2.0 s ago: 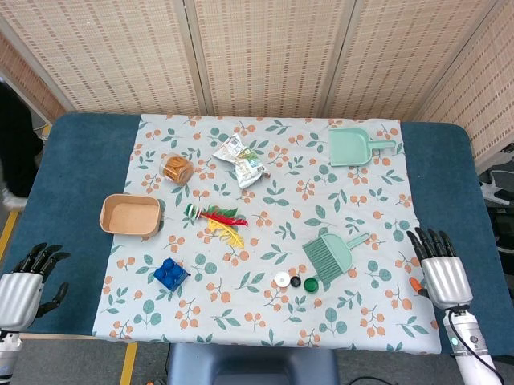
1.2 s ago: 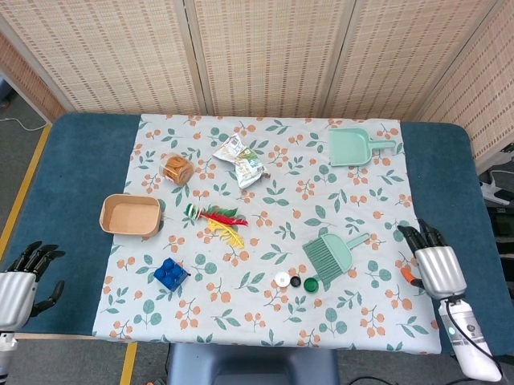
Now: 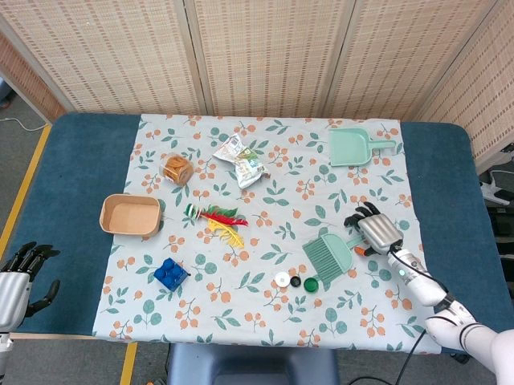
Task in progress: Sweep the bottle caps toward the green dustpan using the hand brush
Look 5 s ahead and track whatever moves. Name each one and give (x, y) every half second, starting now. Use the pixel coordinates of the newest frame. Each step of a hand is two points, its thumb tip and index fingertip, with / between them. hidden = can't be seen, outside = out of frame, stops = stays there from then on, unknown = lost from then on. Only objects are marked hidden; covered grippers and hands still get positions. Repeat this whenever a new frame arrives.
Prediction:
green hand brush: (332, 256) (332, 256) (331, 255) (332, 257) (332, 256) (324, 249) (303, 244) (279, 267) (292, 277) (308, 252) (336, 212)
right robot hand: (355, 248)/(345, 225) (352, 248)/(343, 231) (351, 248)/(344, 235) (352, 249)/(345, 240) (352, 249)/(345, 240) (343, 241)/(334, 231) (318, 235)/(307, 225) (288, 252)/(275, 247) (296, 256)/(281, 258) (314, 232)/(305, 226) (348, 198)/(339, 190)

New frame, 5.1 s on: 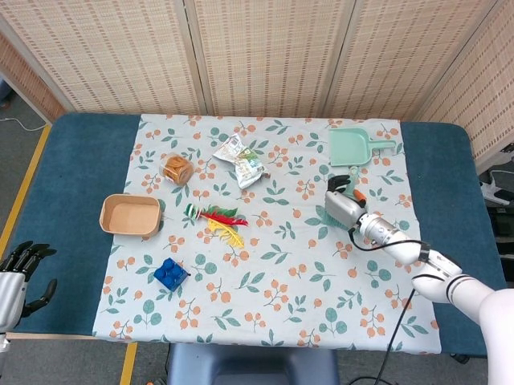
green hand brush: (342, 204) (342, 196) (333, 222) (348, 229) (363, 218) (365, 213) (375, 198) (383, 184) (359, 177) (348, 185) (359, 192)
green bottle cap: hidden (361, 221) hidden hidden hidden hidden hidden hidden (381, 201) hidden hidden
right robot hand: (355, 191)/(346, 183) (361, 181)/(354, 171) (353, 201)/(333, 202) (366, 205)/(347, 205) (379, 198)/(361, 194) (379, 192)/(366, 186) (394, 184)/(389, 176) (404, 174)/(397, 166) (375, 166)/(359, 161) (364, 173)/(347, 168) (380, 177)/(371, 169)

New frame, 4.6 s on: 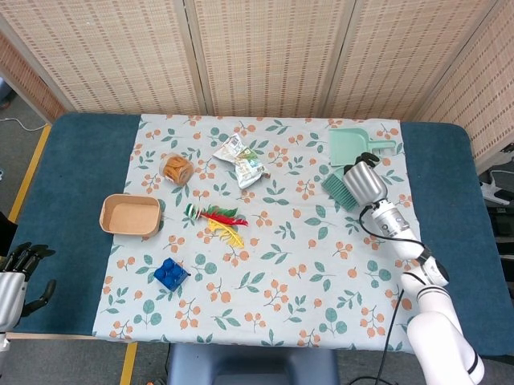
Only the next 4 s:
green hand brush: (347, 186) (364, 194) (387, 185) (365, 198) (338, 214) (341, 229) (350, 241) (346, 242) (342, 243)
right robot hand: (363, 174)/(346, 169) (386, 179)/(380, 168) (410, 175)/(406, 166) (387, 193)/(382, 180) (358, 213)/(353, 196) (362, 228)/(360, 213) (369, 245)/(370, 232) (366, 244)/(364, 229) (366, 243)/(361, 224)

